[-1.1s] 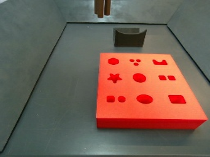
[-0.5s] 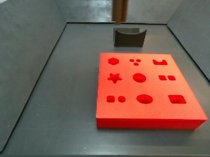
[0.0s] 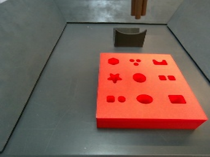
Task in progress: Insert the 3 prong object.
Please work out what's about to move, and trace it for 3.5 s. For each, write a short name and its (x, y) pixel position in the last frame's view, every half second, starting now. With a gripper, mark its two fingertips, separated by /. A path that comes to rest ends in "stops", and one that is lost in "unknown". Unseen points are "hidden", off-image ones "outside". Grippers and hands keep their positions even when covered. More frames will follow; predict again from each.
brown three-prong peg: (139, 3) (144, 16) (147, 23) (149, 30) (146, 36) (147, 34) (142, 43) (141, 44)
gripper: outside (153, 11)/(136, 12) (155, 30)/(140, 30) (157, 28)/(143, 29) (152, 39)/(139, 40) (154, 32)/(142, 34) (150, 41)/(137, 43) (148, 42)/(135, 44)

